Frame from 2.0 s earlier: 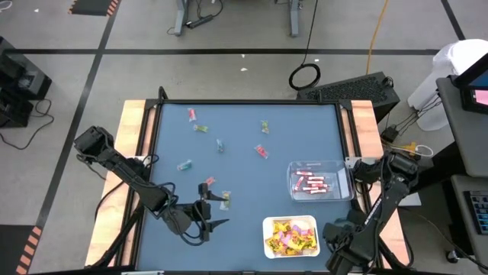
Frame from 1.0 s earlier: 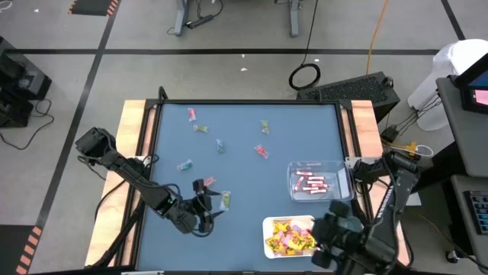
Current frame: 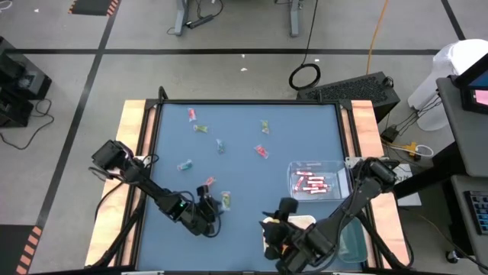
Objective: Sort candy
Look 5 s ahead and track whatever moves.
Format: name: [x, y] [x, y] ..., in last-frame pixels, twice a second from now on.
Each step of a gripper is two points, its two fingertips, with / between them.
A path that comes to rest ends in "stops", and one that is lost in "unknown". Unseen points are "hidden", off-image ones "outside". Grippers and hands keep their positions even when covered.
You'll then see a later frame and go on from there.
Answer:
green wrapped candy: [226, 200] [229, 203] [231, 213] [226, 214] [221, 213] [221, 212] [221, 210] [226, 212] [224, 213] [225, 213] hidden
robot's left gripper: [221, 203]/[222, 211] [225, 208]/[225, 208] [229, 215]/[229, 215] [225, 214]/[225, 215] [213, 208]/[213, 212] [215, 207]/[214, 221] [216, 214]/[216, 216] [221, 215]/[221, 216] [221, 217]/[221, 218] [222, 215]/[221, 216] [221, 211]/[219, 220]
robot's right gripper: [261, 221]/[264, 213] [256, 220]/[259, 212] [252, 218]/[256, 209] [242, 222]/[247, 208] [236, 222]/[240, 208] [235, 224]/[239, 209] [235, 224]/[239, 209] [233, 226]/[235, 212] [225, 214]/[226, 203] [222, 212]/[222, 207] [223, 212]/[223, 209]

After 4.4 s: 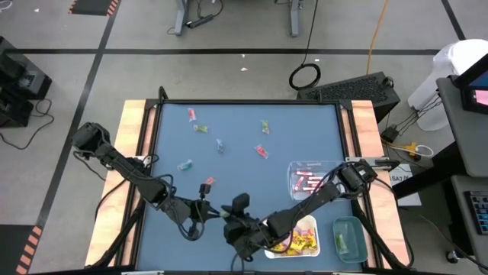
robot's left gripper: [222, 215]/[221, 216] [221, 212]/[220, 219] [214, 201]/[211, 219] [212, 189]/[213, 208] [213, 189]/[214, 208] [213, 187]/[215, 205] [213, 186]/[215, 204] [212, 186]/[214, 204] [206, 179]/[210, 195] [202, 181]/[206, 196] [201, 180]/[205, 195]
robot's right gripper: [222, 212]/[222, 206] [222, 212]/[223, 208] [229, 219]/[229, 216] [272, 218]/[272, 214] [316, 255]/[316, 250] [350, 244]/[349, 239] [358, 241]/[358, 233] [345, 244]/[349, 232] [295, 228]/[300, 216] [271, 224]/[276, 212] [267, 214]/[272, 202]

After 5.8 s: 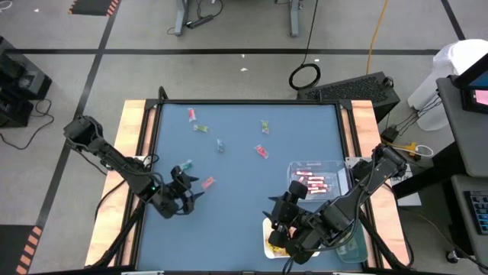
red wrapped candy: [208, 183] [208, 183] [208, 183] [212, 184] [216, 185] [218, 189] [219, 195] [221, 201] [222, 200] [230, 204] hidden
robot's left gripper: [199, 179]/[204, 193] [199, 183]/[204, 197] [202, 178]/[208, 191] [208, 180]/[211, 189] [212, 186]/[213, 188] [224, 190]/[224, 194] [225, 199]/[225, 202] [225, 199]/[224, 202] [225, 198]/[225, 201] [225, 194]/[223, 210] [215, 172]/[218, 189]
robot's right gripper: [264, 210]/[269, 198] [264, 210]/[269, 198] [264, 210]/[269, 198] [265, 210]/[270, 198] [260, 212]/[266, 201] [242, 207]/[247, 197] [227, 211]/[231, 196] [223, 205]/[226, 195] [224, 201]/[225, 198] [231, 205]/[232, 202] [294, 217]/[294, 215]

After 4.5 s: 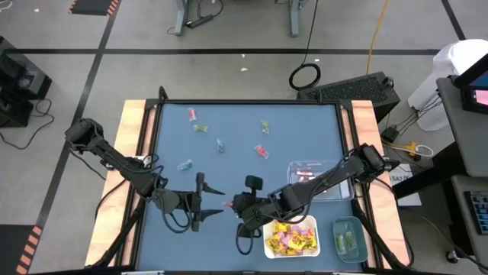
robot's left gripper: [225, 194]/[223, 210] [215, 172]/[218, 189] [211, 165]/[216, 180] [207, 160]/[211, 175] [207, 162]/[212, 177] [206, 160]/[210, 175] [186, 157]/[191, 170] [183, 160]/[188, 173] [184, 161]/[187, 168] [184, 157]/[190, 168] [187, 162]/[192, 170]
robot's right gripper: [231, 205]/[232, 202] [294, 217]/[294, 215] [338, 239]/[339, 236] [349, 246]/[349, 243] [357, 253]/[357, 247] [335, 241]/[337, 234] [293, 227]/[295, 220] [271, 237]/[271, 229] stops

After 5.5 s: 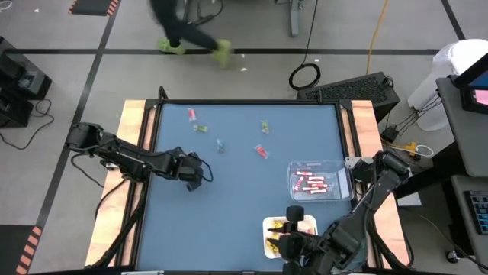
teal wrapped candy: hidden hidden [229, 208] [227, 219] [226, 223] [226, 225] hidden hidden hidden hidden hidden
robot's left gripper: [193, 166]/[193, 167] [222, 185]/[222, 186] [230, 210]/[230, 211] [226, 221]/[226, 222] [226, 222]/[226, 222] [229, 214]/[224, 228] [229, 192]/[228, 208] [229, 186]/[230, 201] [232, 183]/[233, 198] [232, 183]/[232, 197] [226, 156]/[230, 169]
robot's right gripper: [268, 237]/[268, 230] [245, 220]/[247, 214] [235, 215]/[237, 209] [222, 222]/[225, 211] [221, 222]/[222, 218] [229, 225]/[229, 224] [301, 229]/[301, 227] [346, 236]/[346, 234] [360, 236]/[360, 234] [359, 238]/[363, 228] [311, 226]/[315, 217]

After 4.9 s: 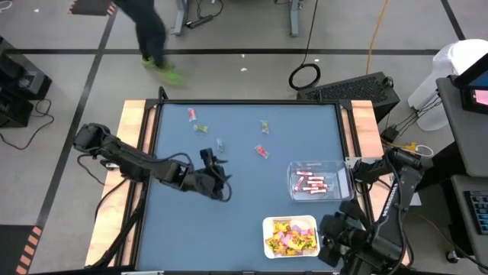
blue wrapped candy: [220, 145] [220, 145] [220, 145] [220, 146] [222, 148] [231, 165] [239, 190] [238, 200] [238, 201] [238, 202] [241, 205]
robot's left gripper: [228, 162]/[231, 175] [215, 147]/[222, 157] [213, 142]/[222, 149] [216, 145]/[225, 151] [219, 148]/[224, 152] [230, 164]/[231, 166] [237, 190]/[236, 194] [235, 200]/[234, 203] stops
robot's right gripper: [321, 230]/[325, 220] [292, 214]/[297, 205] [280, 216]/[284, 206] [278, 213]/[283, 204] [277, 212]/[282, 202] [272, 211]/[277, 202] [259, 205]/[265, 195] [246, 208]/[253, 192] [241, 210]/[245, 197] [241, 204]/[243, 198] [241, 205]/[242, 203]

